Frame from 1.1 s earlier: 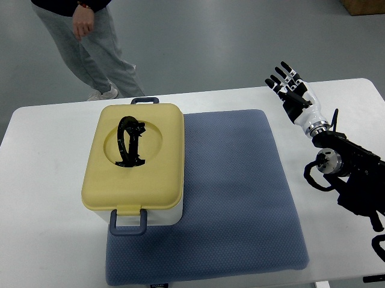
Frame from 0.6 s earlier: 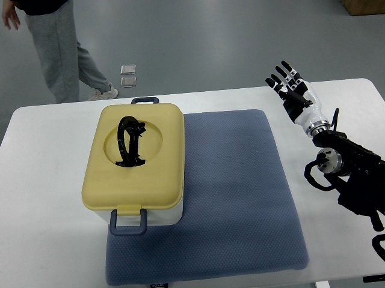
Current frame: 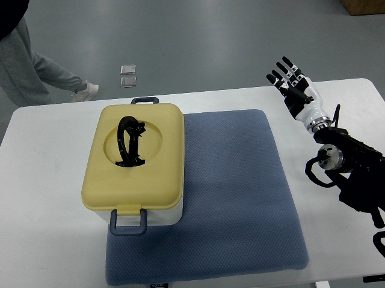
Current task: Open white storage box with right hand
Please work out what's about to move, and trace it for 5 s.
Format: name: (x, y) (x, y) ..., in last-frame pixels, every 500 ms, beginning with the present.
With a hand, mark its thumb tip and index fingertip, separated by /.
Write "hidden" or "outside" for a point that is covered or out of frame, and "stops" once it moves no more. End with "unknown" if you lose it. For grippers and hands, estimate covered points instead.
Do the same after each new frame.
yellow lid with black handle: (135, 156) (135, 156) (135, 156) (135, 156) (135, 156) (135, 156) (135, 156) (135, 156) (136, 157) (145, 145) (188, 110)
white and black robot hand: (281, 89)/(283, 58) (261, 73)/(269, 42) (234, 63)/(239, 29) (176, 77)/(140, 30) (149, 112)/(92, 81) (147, 140)/(91, 135) (146, 136)/(106, 137) (142, 133)/(116, 138) (140, 132)/(123, 138) (147, 118)/(131, 121) (195, 81)/(178, 81)

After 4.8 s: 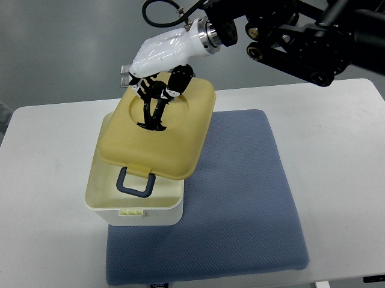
yellow lid with black handle: (157, 126) (237, 86) (244, 113) (251, 139) (255, 155) (249, 156) (243, 160) stops
white and black robot hand: (162, 98)/(144, 98) (246, 56)/(231, 53) (254, 88)/(239, 85) (261, 121)/(248, 117) (265, 141)/(251, 137) (260, 142)/(245, 139) (255, 146)/(237, 141) (259, 149)/(228, 130) (249, 124)/(221, 90) (246, 81)/(239, 37) (271, 72)/(281, 44)

